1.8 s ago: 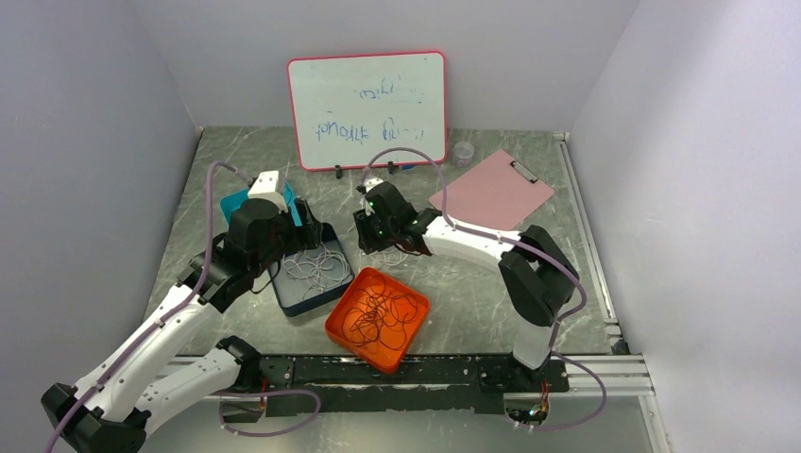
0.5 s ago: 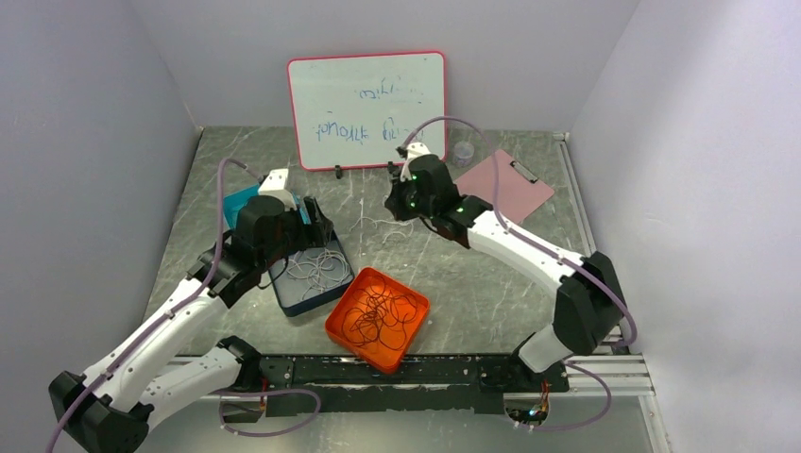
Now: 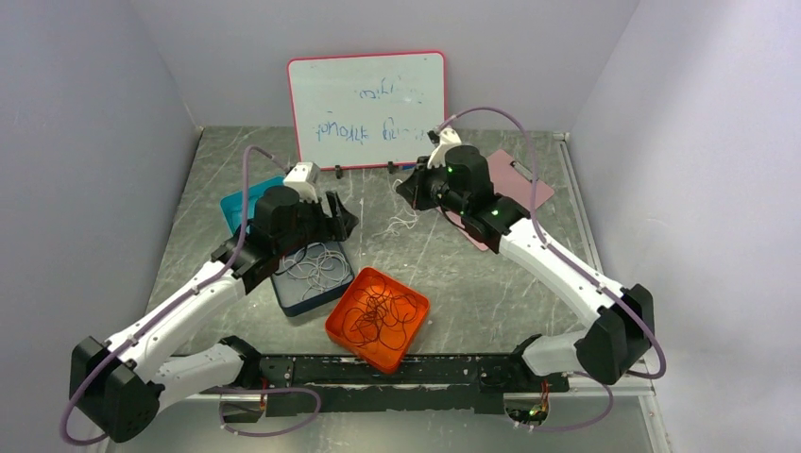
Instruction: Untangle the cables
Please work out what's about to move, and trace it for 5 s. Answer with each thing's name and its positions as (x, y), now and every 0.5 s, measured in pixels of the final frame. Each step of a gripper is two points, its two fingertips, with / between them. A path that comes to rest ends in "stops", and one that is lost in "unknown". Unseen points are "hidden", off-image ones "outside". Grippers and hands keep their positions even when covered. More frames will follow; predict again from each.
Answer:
white cable: (402, 214) (402, 210) (399, 206) (396, 202) (403, 201) (414, 193) (409, 186) (421, 191) (405, 193) (360, 208) (317, 230)
robot's left gripper: (329, 216)/(356, 218) (355, 204)/(379, 208) (379, 192)/(397, 199) (392, 191)/(408, 198) (414, 207)/(425, 212) (416, 222)/(424, 224) (406, 222)/(414, 223) (343, 186)/(361, 188) (275, 199)/(302, 199) (225, 222)/(255, 214) (198, 237)/(225, 224)
robot's right gripper: (399, 188)/(399, 188) (398, 180)/(399, 180) (398, 171)/(398, 171) (395, 171)/(395, 171) (398, 166)/(398, 166) (408, 145)/(409, 145) (419, 138)/(419, 138) (422, 140)/(422, 140) (404, 153)/(404, 152) (347, 164)/(348, 164) (301, 187)/(302, 187)

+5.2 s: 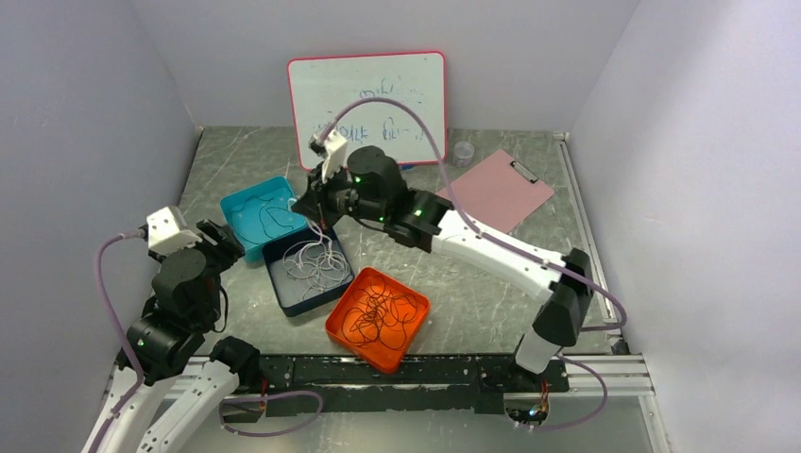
white cable: (319, 243) (320, 254) (320, 266) stops
orange tray with black cables: (377, 319) (377, 319) (377, 319) (377, 319) (377, 319) (377, 319) (377, 319) (377, 319) (385, 307) (406, 280) (419, 263)
robot's left gripper: (200, 237)/(227, 223) (203, 236)/(230, 223) (207, 235)/(235, 223) (211, 234)/(239, 223) (228, 233)/(260, 223) (261, 231)/(291, 225) stops
robot's right gripper: (293, 207)/(293, 207) (292, 248)/(292, 248) (301, 275)/(301, 275) (299, 273)/(304, 269) (310, 237)/(324, 226) (362, 236)/(377, 227) (387, 271)/(408, 260) (398, 293)/(421, 281) (415, 285)/(431, 281) (444, 255)/(454, 256) (440, 224)/(454, 228)

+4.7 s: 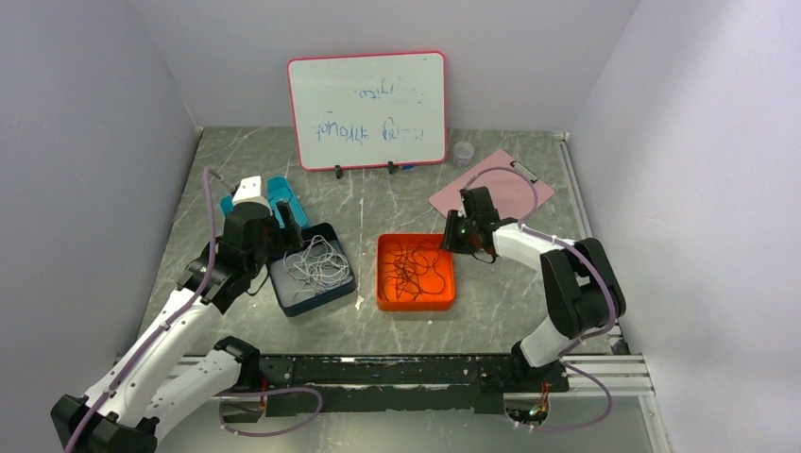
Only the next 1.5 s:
orange tray with black cables: (416, 272) (423, 255) stops
robot's left gripper: (267, 232)/(297, 226) (265, 231)/(297, 225) (237, 221)/(277, 214) (225, 225)/(266, 215)
robot's right gripper: (441, 247)/(450, 248) (438, 210)/(457, 214) (471, 188)/(507, 191) (493, 205)/(529, 212)

